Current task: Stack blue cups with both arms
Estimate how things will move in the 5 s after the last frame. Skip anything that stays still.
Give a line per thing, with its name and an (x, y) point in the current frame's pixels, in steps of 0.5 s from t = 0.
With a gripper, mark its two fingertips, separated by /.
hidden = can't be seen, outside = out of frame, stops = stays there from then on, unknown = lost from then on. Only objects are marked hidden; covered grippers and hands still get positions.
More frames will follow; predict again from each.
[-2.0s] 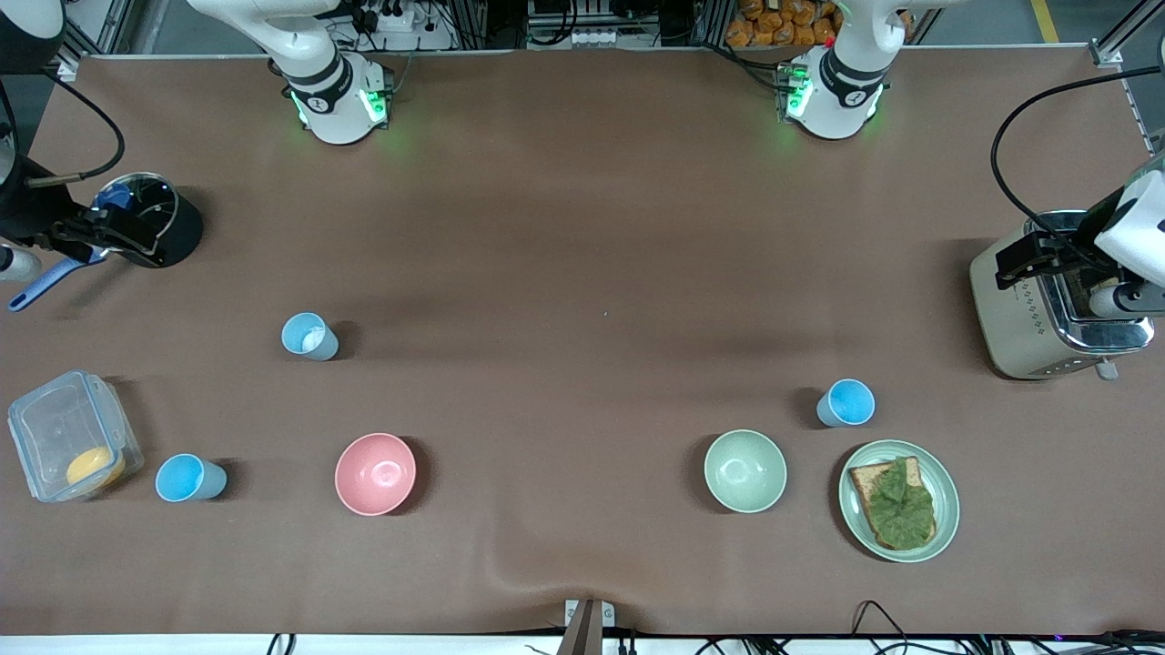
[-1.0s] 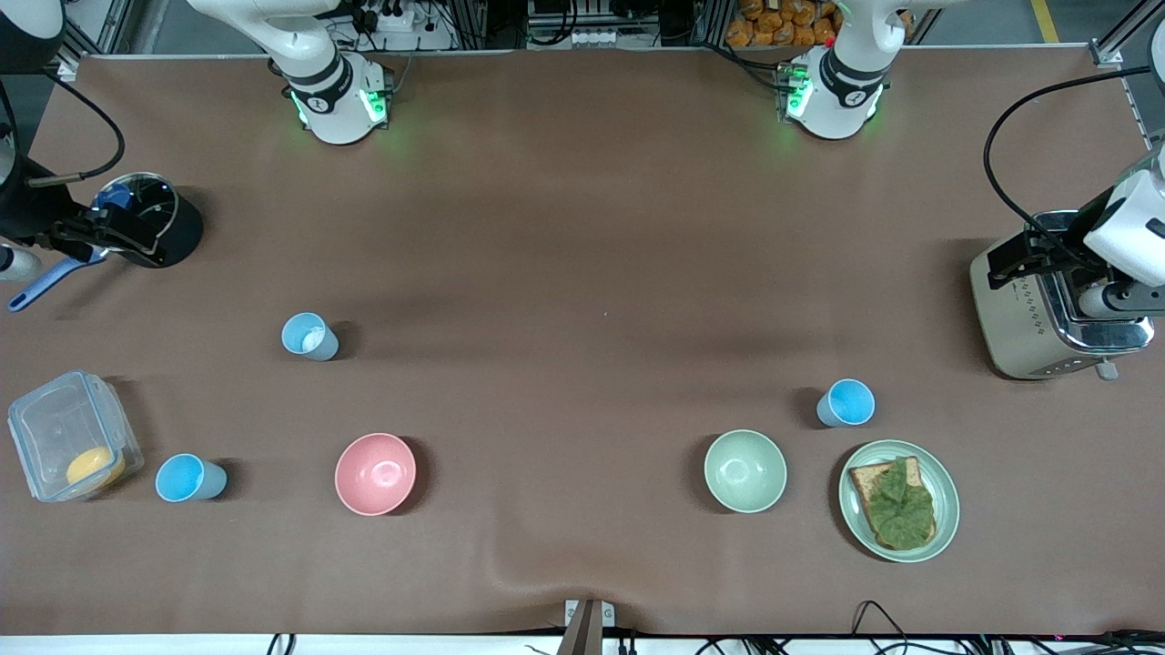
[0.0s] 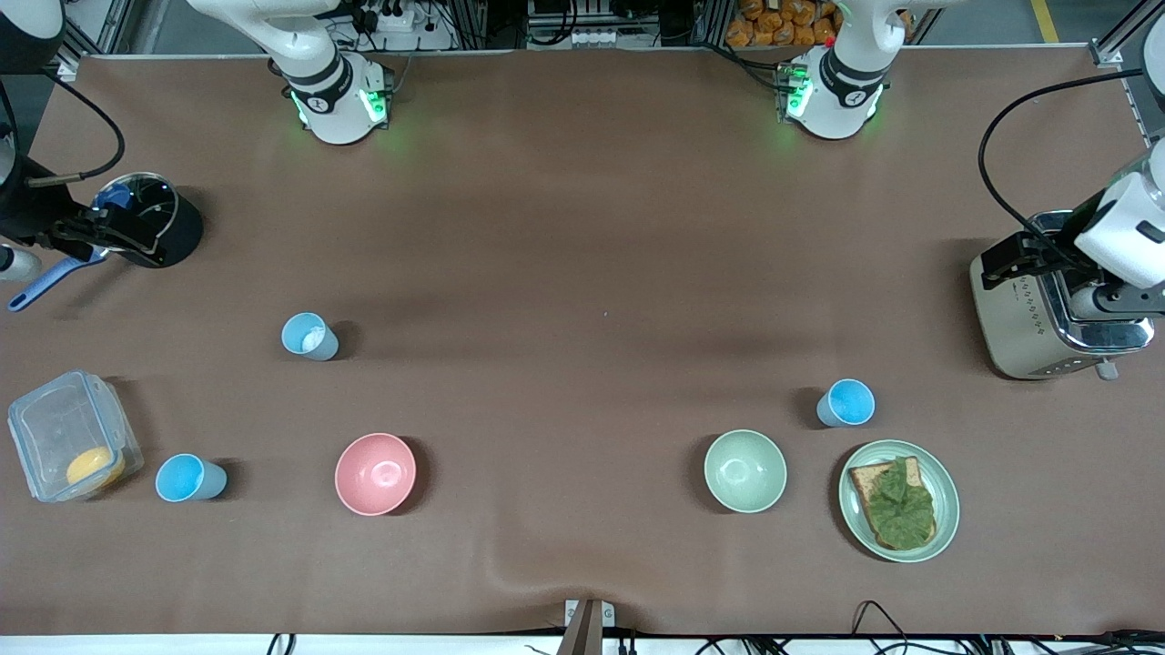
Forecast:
pale blue cup: (309, 337) (309, 337) (309, 337) (309, 337) (309, 337) (309, 337) (309, 337) (310, 337) (318, 334) (342, 323) (366, 313)
robot's left gripper: (987, 284)/(1063, 282) (973, 295)/(1045, 293) (949, 317)/(1017, 316) (955, 317)/(1024, 315) (951, 319)/(1018, 318) (902, 393)/(962, 392) (865, 415)/(919, 410) (849, 411)/(899, 405) (841, 411)/(889, 405) (846, 415)/(868, 412) (852, 412)/(855, 412)
robot's right gripper: (94, 256)/(162, 259) (94, 256)/(161, 259) (94, 256)/(161, 259) (94, 256)/(161, 259) (95, 256)/(163, 259) (149, 278)/(210, 281) (219, 328)/(271, 332) (262, 332)/(308, 335) (280, 332)/(305, 332) (292, 330)/(293, 330) (292, 312)/(294, 312)

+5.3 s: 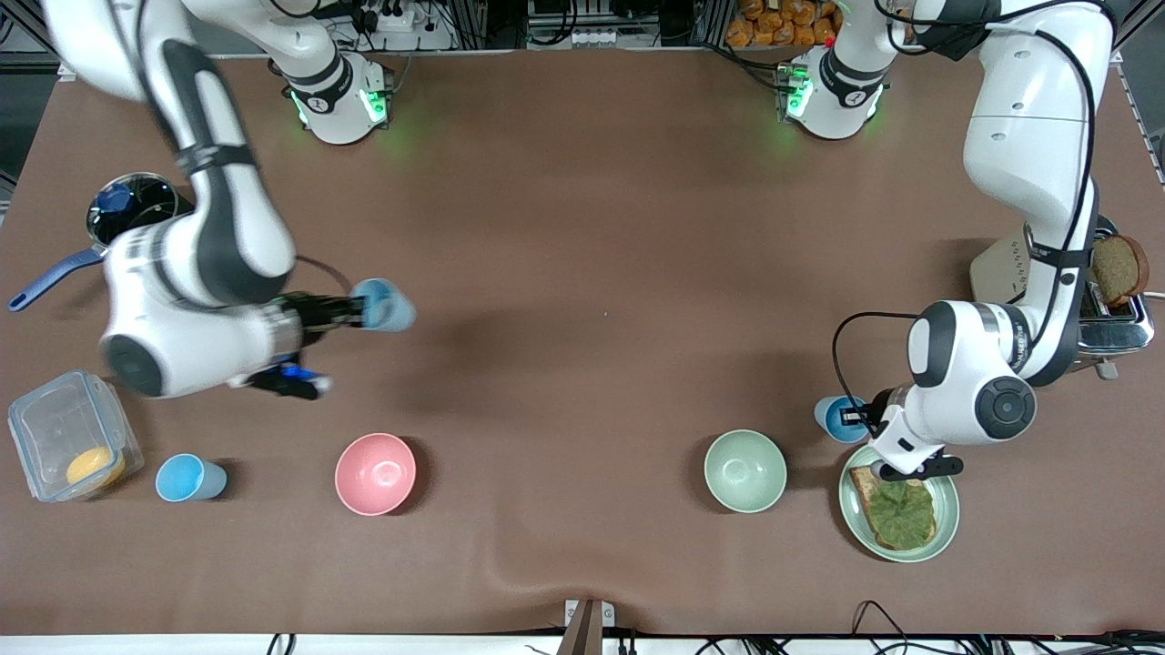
pale blue cup: (382, 306) (456, 314) (531, 323) (570, 327) stops
bright blue cup: (841, 418) (851, 408) (861, 397) (831, 355) (734, 299) (652, 292) (610, 311) (573, 327) stops
robot's left gripper: (855, 416)/(858, 416) (870, 425)/(873, 424) (874, 412)/(877, 412) (865, 357)/(868, 356) (744, 279)/(747, 278) (633, 303)/(635, 302) (600, 326)/(603, 324) (592, 321)/(594, 320) (582, 306)/(584, 305) (588, 302)/(590, 300) (591, 307)/(593, 306)
robot's right gripper: (365, 300)/(367, 300) (494, 309)/(496, 309) (562, 308)/(564, 309) (545, 308)/(572, 316) (441, 292)/(497, 304) (260, 287)/(321, 286) (188, 290)/(248, 287) (115, 265)/(186, 262) (98, 262)/(166, 262) stops

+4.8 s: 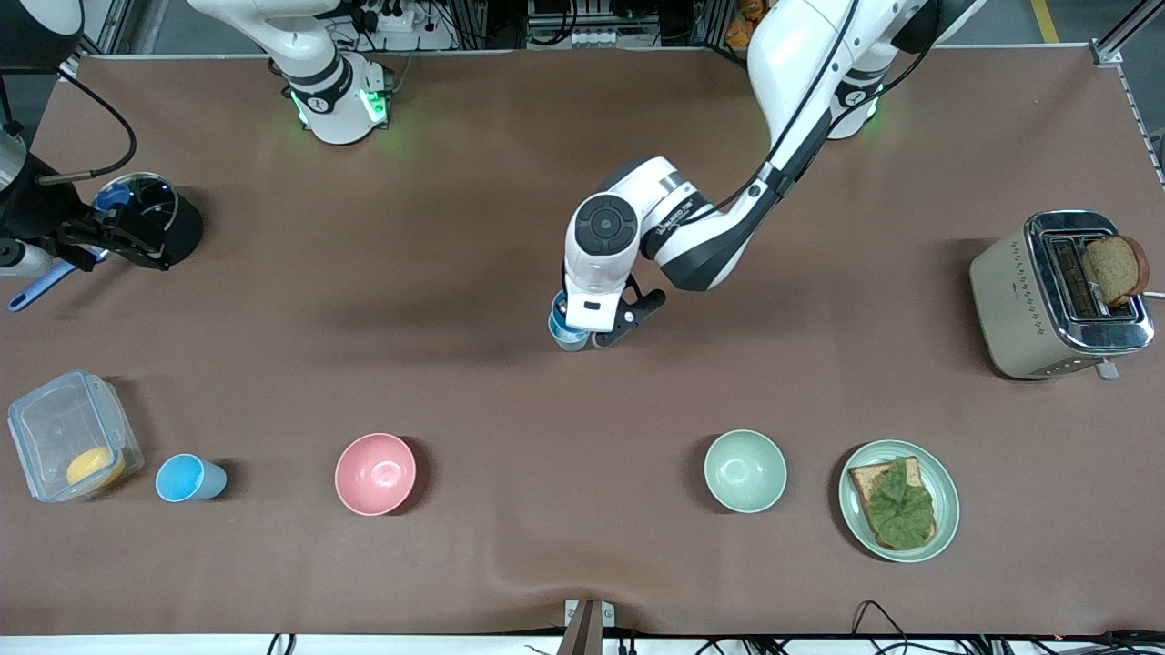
robot's left gripper: (589, 303)/(591, 302) (594, 309)/(596, 307) (592, 308)/(594, 306) (592, 307)/(594, 305) (591, 307)/(594, 305) (581, 319)/(606, 297) (602, 331)/(649, 305) (666, 340)/(726, 335) (773, 363)/(839, 368) (811, 329)/(880, 333) (905, 289)/(978, 287)

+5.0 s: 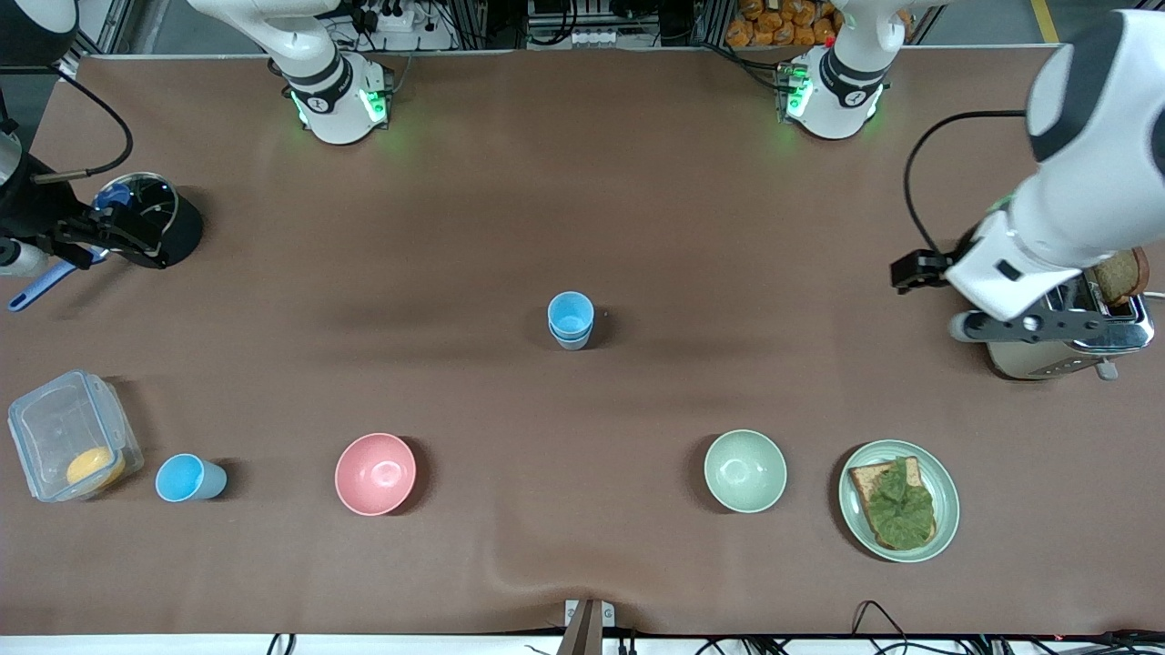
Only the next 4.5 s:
robot's left gripper: (903, 288)/(976, 287) (953, 298)/(1026, 296) (1028, 281)/(1101, 274) (983, 274)/(1054, 264) (979, 275)/(1049, 262) (983, 280)/(1055, 272) (1008, 284)/(1081, 280) (1021, 271)/(1097, 268) (1009, 271)/(1085, 269) (1010, 271)/(1085, 269)

